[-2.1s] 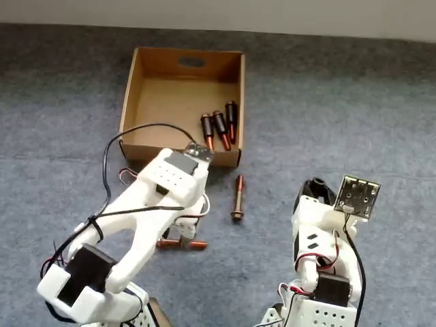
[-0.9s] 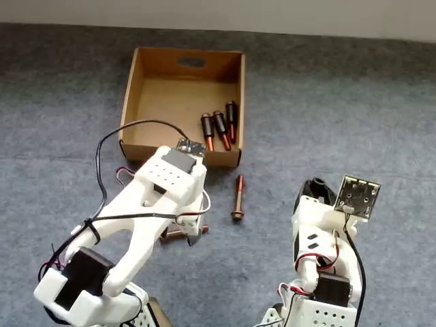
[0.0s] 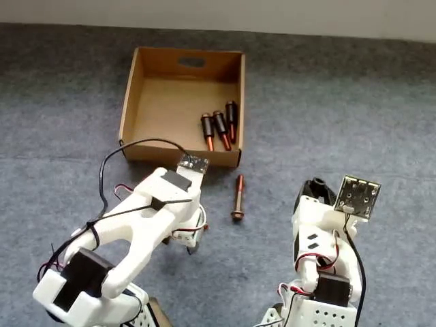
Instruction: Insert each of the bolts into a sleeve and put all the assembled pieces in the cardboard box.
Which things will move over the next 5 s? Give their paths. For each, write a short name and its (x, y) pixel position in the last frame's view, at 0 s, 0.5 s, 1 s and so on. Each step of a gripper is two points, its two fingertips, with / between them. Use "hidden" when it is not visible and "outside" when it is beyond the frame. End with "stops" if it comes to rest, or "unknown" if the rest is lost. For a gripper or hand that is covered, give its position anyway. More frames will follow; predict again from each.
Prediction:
copper bolt: (184, 232) (184, 228) (182, 220) (182, 214) (182, 214) (182, 213) (181, 213) (181, 213) (182, 212) (184, 207) (187, 199)
left gripper: (166, 244)/(190, 254) (168, 237)/(195, 245) (165, 225)/(194, 227) (164, 217)/(194, 215) (164, 217)/(193, 209) (164, 216)/(193, 204) (163, 210)/(193, 199) (161, 223)/(189, 215) (164, 231)/(188, 227) (171, 222)/(195, 220) (180, 210)/(205, 210)

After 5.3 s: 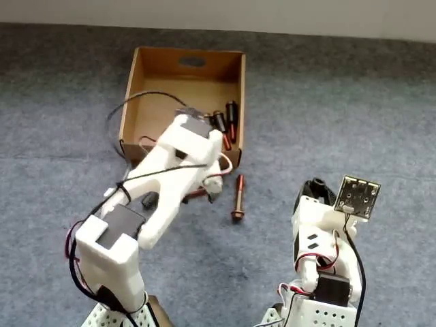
copper bolt: (189, 195) (187, 193) (185, 192) (185, 192) (186, 197) (184, 195) (185, 195) (185, 195) (169, 216) (160, 227) (160, 227)
left gripper: (185, 203)/(211, 203) (169, 200)/(195, 196) (162, 196)/(189, 190) (163, 196)/(189, 188) (164, 197)/(190, 196) (157, 202)/(178, 213) (154, 196)/(174, 207) (156, 196)/(174, 207) (154, 206)/(172, 215) (156, 208)/(174, 218) (152, 213)/(178, 220)

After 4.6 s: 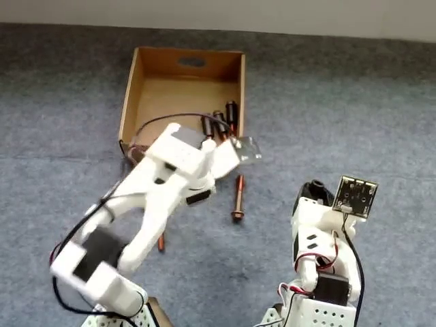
copper bolt: (160, 227) (160, 227) (164, 230) (170, 234) (175, 238) (176, 232) (178, 227) (179, 221) (176, 187) (175, 156) (183, 140)
black sleeve: (316, 189) (316, 189) (316, 189) (316, 189) (316, 189) (318, 187) (320, 184) (322, 182) (285, 166) (255, 154) (251, 157)
left gripper: (157, 207)/(176, 218) (150, 214)/(179, 221) (157, 219)/(181, 224) (167, 223)/(183, 228) (176, 226)/(185, 231) (178, 221)/(186, 226) (180, 216)/(188, 220) (182, 211)/(190, 215) (171, 182)/(183, 185) (162, 154)/(178, 155) (166, 132)/(184, 130)
right gripper: (307, 184)/(324, 189) (307, 184)/(324, 189) (307, 184)/(324, 189) (307, 184)/(324, 189) (307, 184)/(324, 189) (308, 181)/(325, 186) (310, 179)/(327, 183) (312, 176)/(329, 181) (275, 162)/(294, 162) (244, 150)/(265, 148) (241, 153)/(261, 150)

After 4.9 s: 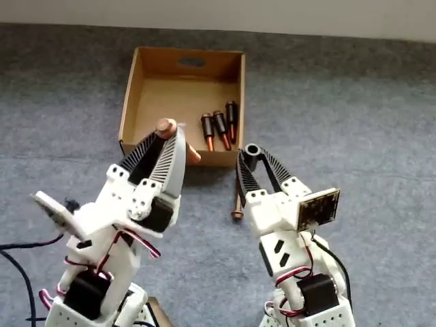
copper bolt: (178, 140) (203, 138) (227, 135) (234, 129) (242, 119) (247, 119) (251, 123) (252, 125) (251, 126) (251, 127) (250, 134)
left gripper: (160, 133)/(178, 131) (188, 127)/(205, 126) (215, 120)/(231, 122) (221, 114)/(237, 116) (229, 103)/(246, 104) (236, 103)/(253, 106) (243, 107)/(259, 110) (245, 109)/(261, 112) (244, 110)/(260, 113) (243, 111)/(259, 114) (243, 118)/(258, 121)

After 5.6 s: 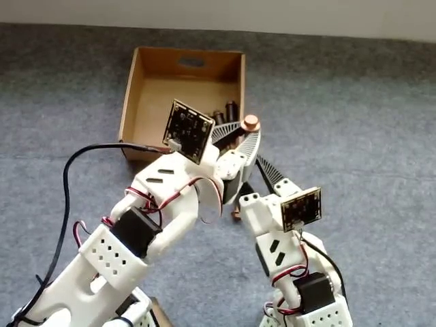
copper bolt: (249, 141) (245, 152) (243, 159) (243, 162) (243, 161) (243, 148) (214, 106) (196, 105) (192, 119) (190, 128) (189, 130)
black sleeve: hidden hidden hidden hidden (243, 162) (243, 149) (213, 103) hidden hidden hidden hidden
left gripper: (243, 126)/(258, 130) (237, 137)/(252, 141) (235, 145)/(250, 149) (205, 148)/(230, 154) (162, 158)/(194, 164) (95, 198)/(108, 198) (118, 206)/(128, 207) (122, 208)/(132, 210) stops
right gripper: (237, 158)/(257, 155) (234, 159)/(254, 155) (233, 159)/(252, 156) (233, 159)/(253, 156) (233, 157)/(254, 153) (232, 144)/(254, 140) (203, 102)/(223, 99) (187, 103)/(206, 100) (185, 118)/(202, 115) (183, 128)/(200, 125) (181, 129)/(200, 125)

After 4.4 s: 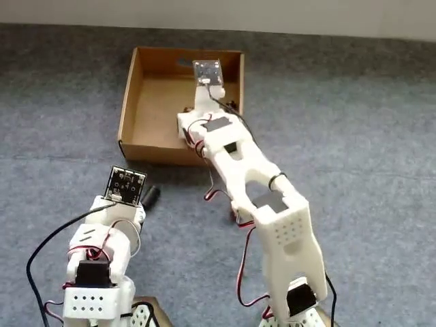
black sleeve: (150, 198) (150, 198) (150, 198) (150, 198) (150, 198) (150, 198) hidden hidden (154, 200) (169, 208) hidden
left gripper: (125, 209)/(135, 211) (125, 209)/(135, 211) (121, 210)/(131, 211) (102, 213)/(113, 213) (84, 216)/(95, 215) (73, 218)/(84, 216) stops
right gripper: (184, 127)/(200, 124) (181, 129)/(199, 125) (183, 131)/(205, 126) (193, 148)/(215, 142) (203, 165)/(224, 158) (198, 181)/(220, 173) (171, 196)/(194, 186) (145, 210)/(168, 199) (148, 207)/(167, 199) (168, 218)/(183, 212) (201, 248)/(214, 238)

